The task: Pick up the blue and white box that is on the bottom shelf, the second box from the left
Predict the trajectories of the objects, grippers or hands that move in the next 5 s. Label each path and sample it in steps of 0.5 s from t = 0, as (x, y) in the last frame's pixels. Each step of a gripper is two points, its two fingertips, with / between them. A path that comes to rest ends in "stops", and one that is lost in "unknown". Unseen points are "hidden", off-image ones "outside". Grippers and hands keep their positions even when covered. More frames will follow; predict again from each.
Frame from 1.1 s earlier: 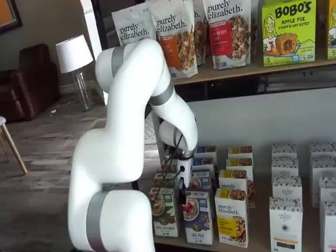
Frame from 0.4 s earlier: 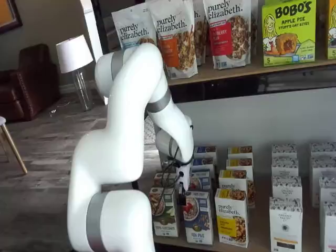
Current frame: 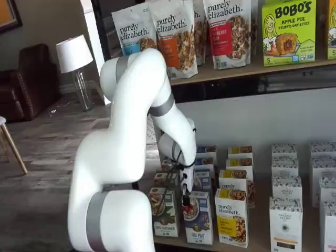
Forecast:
blue and white Flax Plus box: (198, 218) (198, 218) (198, 218) (198, 218) (198, 218) (198, 218) (198, 218) (198, 219) (197, 220) (195, 222) (191, 224)
gripper: (186, 203)/(190, 186) (190, 204)/(193, 186) (191, 203)/(194, 187) (193, 206)/(196, 190) (194, 208)/(197, 192) (194, 207)/(197, 195) (194, 207)/(196, 196) (194, 206)/(196, 198) (193, 207)/(194, 198) (191, 208)/(192, 200) (187, 210)/(189, 202)

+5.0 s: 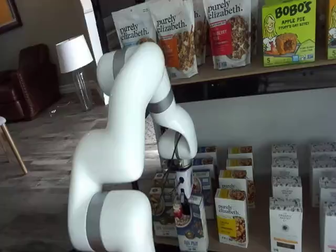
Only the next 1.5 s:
blue and white Flax Plus box: (191, 224) (187, 222) (183, 215) (178, 208)
gripper: (187, 210)/(189, 202) (183, 207)/(185, 199) (180, 202)/(182, 193) (173, 195)/(176, 185)

